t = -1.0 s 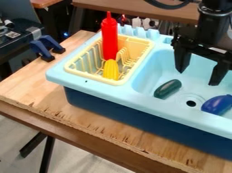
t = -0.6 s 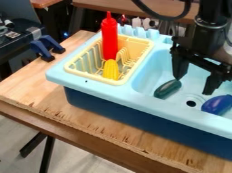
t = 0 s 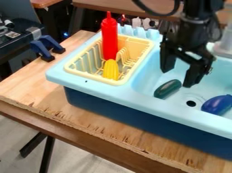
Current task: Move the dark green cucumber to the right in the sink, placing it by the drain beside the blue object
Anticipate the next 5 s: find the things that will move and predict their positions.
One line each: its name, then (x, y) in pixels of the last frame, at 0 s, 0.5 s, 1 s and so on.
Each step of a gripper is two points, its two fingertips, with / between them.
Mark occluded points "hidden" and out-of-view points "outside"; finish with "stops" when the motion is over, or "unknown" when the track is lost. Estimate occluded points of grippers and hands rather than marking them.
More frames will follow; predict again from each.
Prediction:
dark green cucumber: (167, 89) (167, 89) (167, 89) (167, 89) (167, 89) (168, 89) (169, 90) (176, 84) (193, 85) (194, 92) (188, 95)
blue toy eggplant: (217, 105) (217, 105) (217, 105) (217, 105) (217, 105) (217, 105) (217, 105) (217, 105) (217, 105) (222, 107) (219, 106)
black robot gripper: (165, 72)/(187, 87) (156, 75)/(177, 92) (154, 75)/(175, 91) (153, 74)/(173, 89) (154, 78)/(174, 92) (156, 90)/(174, 102) (159, 94)/(173, 102) (168, 88)/(182, 96) (185, 89)/(200, 97) (185, 96)/(201, 103) (175, 99)/(193, 107)

